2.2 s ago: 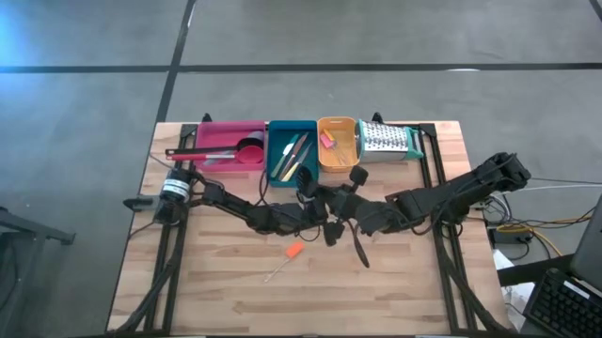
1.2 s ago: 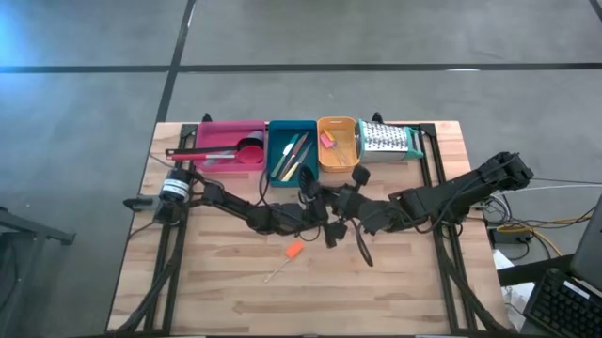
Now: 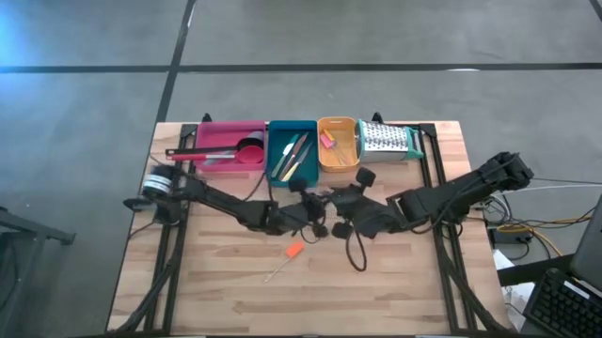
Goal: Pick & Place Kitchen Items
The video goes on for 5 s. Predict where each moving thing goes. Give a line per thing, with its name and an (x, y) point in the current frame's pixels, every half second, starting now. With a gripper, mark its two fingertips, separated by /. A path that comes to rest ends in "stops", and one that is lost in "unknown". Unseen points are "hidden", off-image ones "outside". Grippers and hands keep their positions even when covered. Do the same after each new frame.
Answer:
black ladle: (308, 197) (285, 174) (238, 141) (228, 135) (223, 141) (219, 146) stops
robot's left gripper: (333, 197)/(333, 198) (277, 167)/(278, 168) (215, 154)/(215, 155) (202, 151)/(203, 152) (202, 156)/(202, 157) (200, 158)/(200, 159) (197, 152)/(199, 157) (192, 147)/(198, 155) (201, 165)/(209, 171) (232, 187)/(237, 196) (246, 216)/(247, 227)
robot's right gripper: (327, 193)/(330, 187) (343, 192)/(345, 188) (346, 191)/(348, 188) (346, 190)/(347, 188) (346, 188)/(348, 185) (346, 187)/(348, 185) (346, 187)/(348, 185) (346, 187)/(348, 185) (346, 187)/(347, 185) (345, 187)/(346, 185) (318, 226)/(318, 223)

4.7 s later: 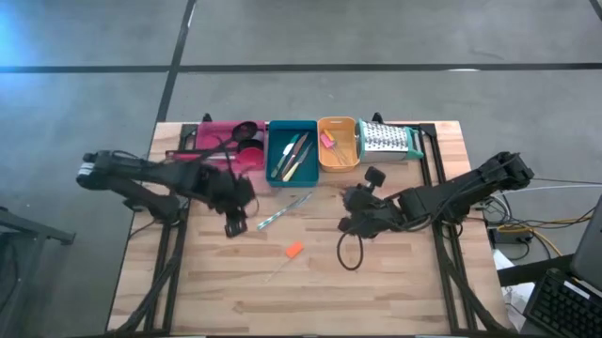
robot's left gripper: (244, 205)/(247, 215) (244, 215)/(245, 227) (256, 214)/(256, 225) (272, 225)/(270, 235) (284, 234)/(281, 252) (291, 243)/(287, 260) (293, 243)/(290, 261) (291, 242)/(289, 259) (288, 244)/(285, 257) (286, 248)/(285, 253) (284, 235)/(284, 235)
robot's right gripper: (341, 191)/(343, 188) (312, 235)/(312, 231) (327, 234)/(328, 226) (335, 230)/(337, 221) (338, 230)/(339, 221) stops

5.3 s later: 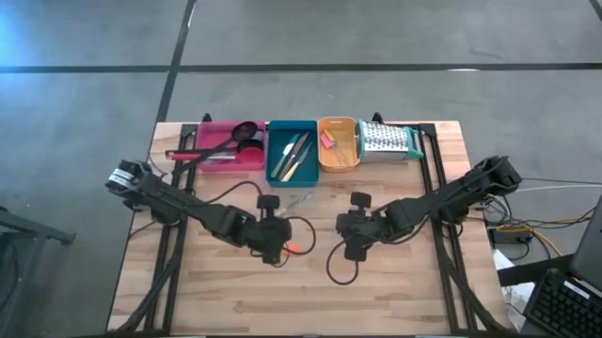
orange spatula with clear handle: (278, 250) hidden hidden hidden (278, 250) (278, 250) hidden hidden hidden (276, 262) (276, 262)
robot's left gripper: (288, 225)/(288, 225) (319, 255)/(319, 256) (325, 264)/(324, 266) (290, 243)/(290, 243) (284, 235)/(280, 247) (294, 245)/(287, 259) (292, 244)/(286, 257) (286, 242)/(285, 246) (287, 251)/(287, 251) (264, 249)/(264, 249) (269, 234)/(268, 242)
robot's right gripper: (341, 227)/(342, 223) (348, 220)/(349, 216) (368, 201)/(369, 199) stops

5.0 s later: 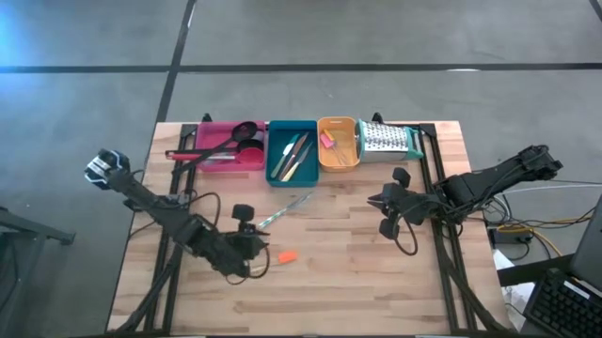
orange spatula with clear handle: (276, 262) (276, 262) (277, 260) (280, 254) (283, 248) (283, 247) hidden hidden hidden (325, 225) (325, 225)
robot's left gripper: (269, 234)/(268, 242) (289, 236)/(284, 253) (294, 247)/(287, 262) (288, 242)/(287, 256) (283, 247)/(283, 248) (285, 247)/(285, 248) (293, 241)/(293, 241) (310, 231)/(310, 232) (326, 224)/(326, 224) stops
robot's right gripper: (368, 202)/(369, 200) (368, 202)/(368, 200) (368, 202)/(368, 200) (368, 202)/(368, 200) (368, 202)/(368, 200) (368, 202)/(368, 200) (368, 203)/(368, 201) (358, 218)/(359, 216) (347, 225)/(347, 223) (328, 237)/(329, 226) (317, 238)/(318, 224)

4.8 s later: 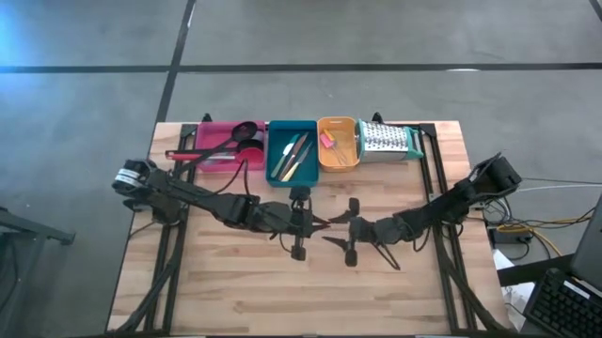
orange spatula with clear handle: (325, 225) (325, 225) (325, 225) hidden hidden hidden hidden hidden (333, 141) stops
robot's left gripper: (329, 223)/(329, 223) (329, 223)/(329, 223) (321, 207)/(321, 216) (292, 175)/(296, 187) stops
robot's right gripper: (322, 236)/(324, 222) (313, 234)/(313, 228) (321, 220)/(321, 220) (338, 175)/(338, 175) (340, 131)/(340, 131) (337, 135)/(337, 135) (338, 137)/(338, 137) (340, 141)/(340, 141) (338, 144)/(338, 144) (338, 147)/(339, 147) (336, 148)/(339, 145)

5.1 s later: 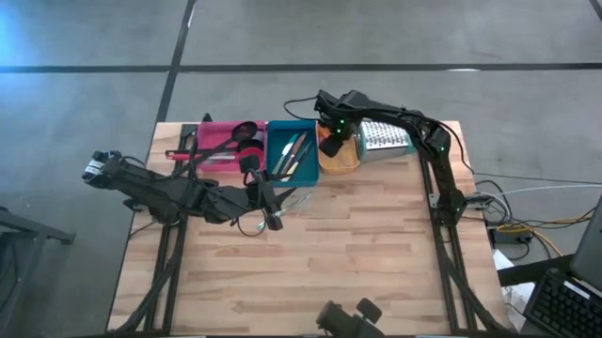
robot's left gripper: (291, 173)/(296, 186) (291, 173)/(296, 186) (291, 174)/(295, 186) (291, 173)/(296, 185) (291, 173)/(296, 185) (293, 174)/(298, 186) (292, 173)/(297, 185) (275, 201)/(277, 214) (261, 202)/(267, 216) (260, 208)/(266, 222) (262, 216)/(267, 226)
robot's right gripper: (335, 147)/(339, 143) (336, 136)/(340, 132) (347, 159)/(348, 157) (359, 184)/(359, 184) (361, 190)/(361, 190) stops

